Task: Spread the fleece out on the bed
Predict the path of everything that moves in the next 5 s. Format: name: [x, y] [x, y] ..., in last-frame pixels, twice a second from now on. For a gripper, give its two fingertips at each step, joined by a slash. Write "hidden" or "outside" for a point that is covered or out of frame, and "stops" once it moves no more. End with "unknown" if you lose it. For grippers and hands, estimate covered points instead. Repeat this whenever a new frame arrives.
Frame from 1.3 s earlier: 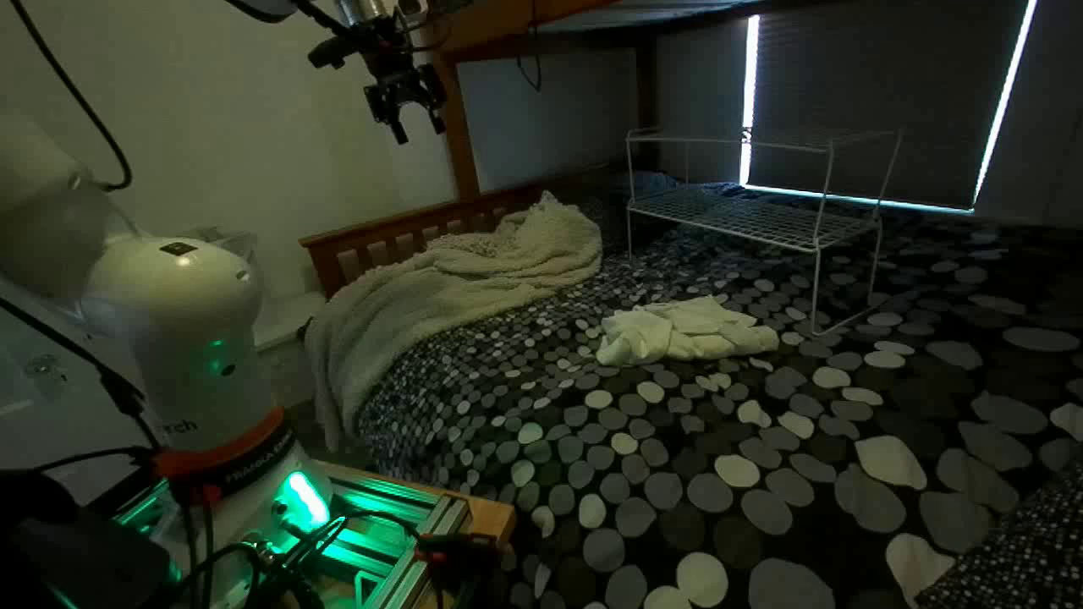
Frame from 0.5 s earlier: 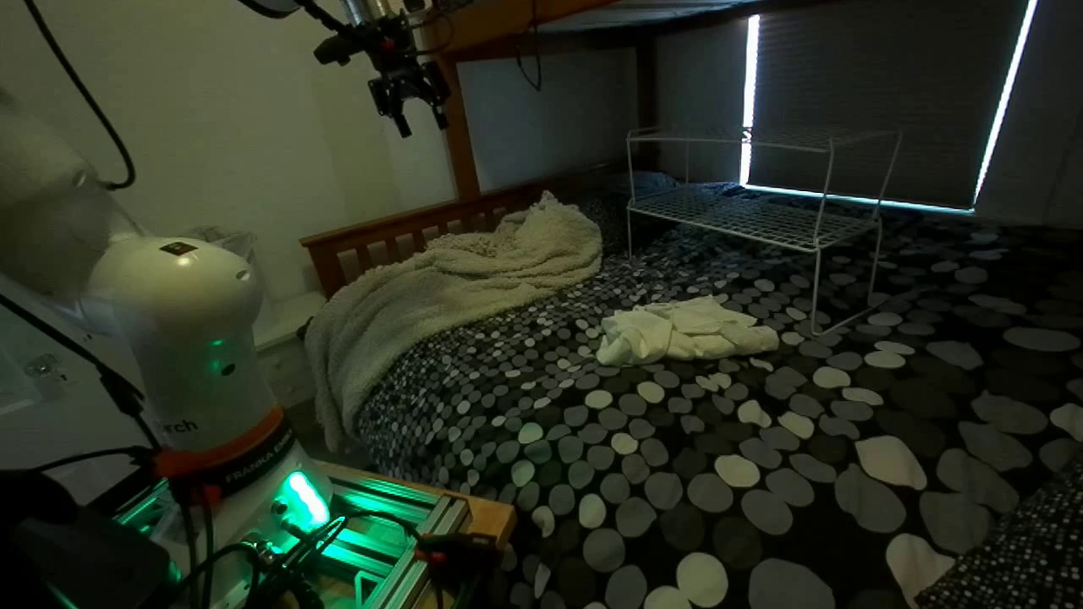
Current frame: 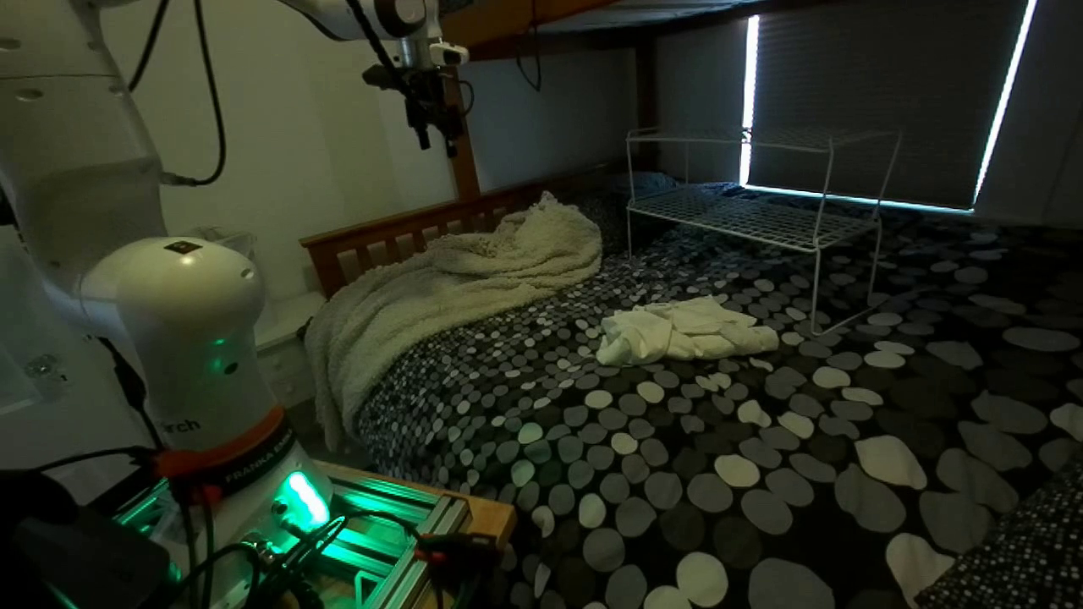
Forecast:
gripper: [454, 156]/[428, 149] [458, 196]/[447, 189] [463, 200]/[453, 195] [462, 208]/[452, 201] [461, 249]/[453, 241] [467, 260]/[463, 251] [465, 257]/[464, 254] [459, 264]/[459, 263] [483, 265]/[483, 265] [515, 260]/[515, 260] [533, 271]/[534, 272]

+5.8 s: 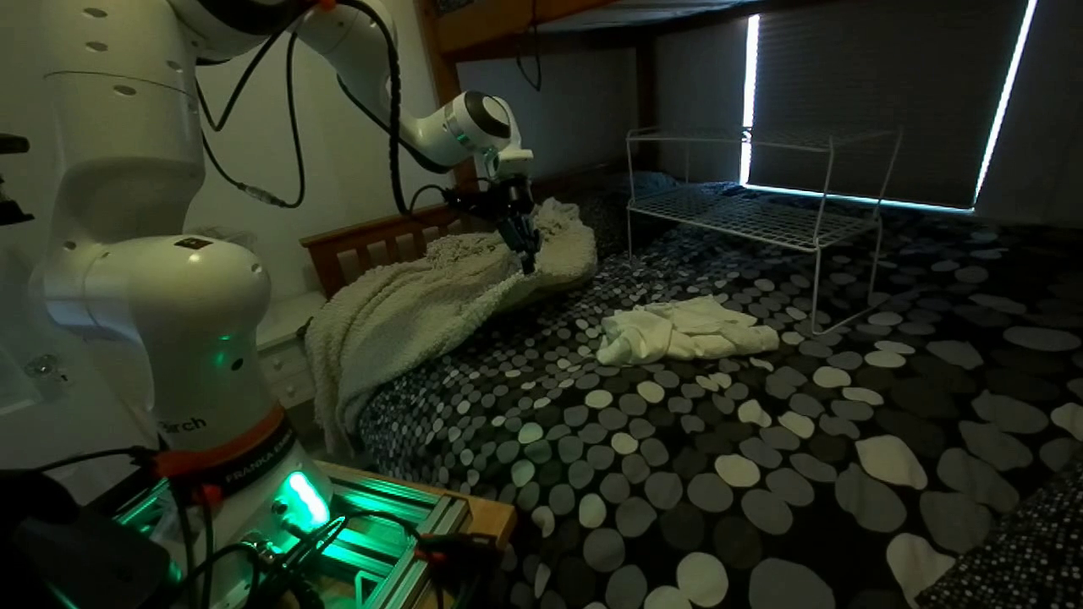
cream fleece blanket: [440, 298] [441, 299] [445, 306] [450, 309] [450, 310] [467, 311] [490, 314] [510, 319] [529, 326] [545, 336] [552, 348]
gripper: [532, 272]/[533, 272] [535, 271]/[536, 271] [588, 267]/[588, 267] [615, 265]/[614, 265] [614, 264]/[613, 264] [667, 270]/[667, 269] [734, 256]/[734, 255] [782, 284]/[782, 283] [829, 325]/[829, 323] [856, 372]/[857, 370] [832, 459]/[836, 455]

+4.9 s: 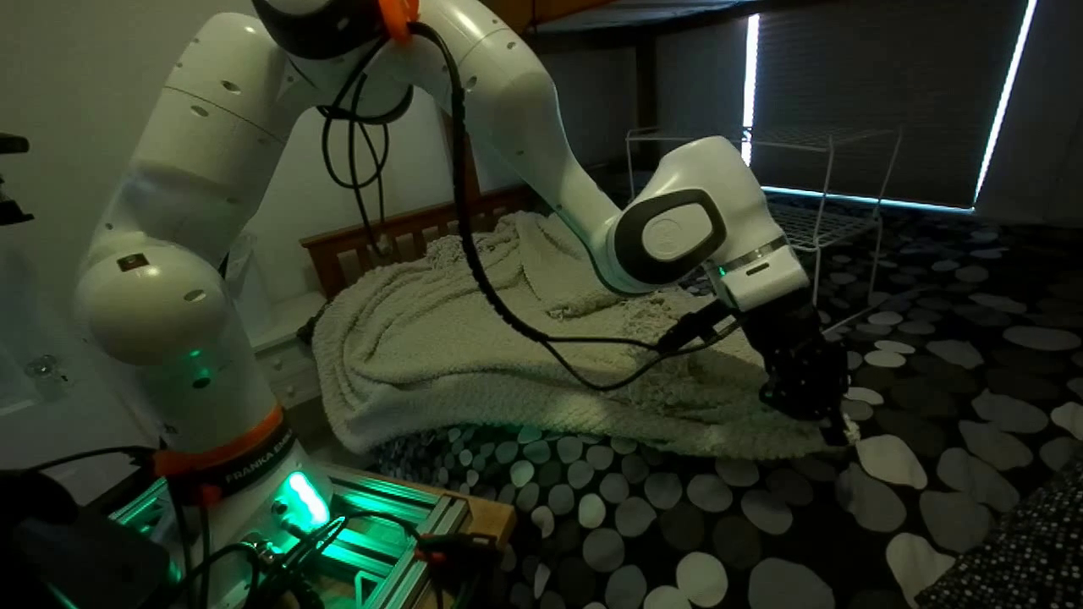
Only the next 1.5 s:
gripper: [840, 442]/[841, 441] [841, 387]/[855, 363] [730, 272]/[733, 241] [613, 247]/[608, 225]

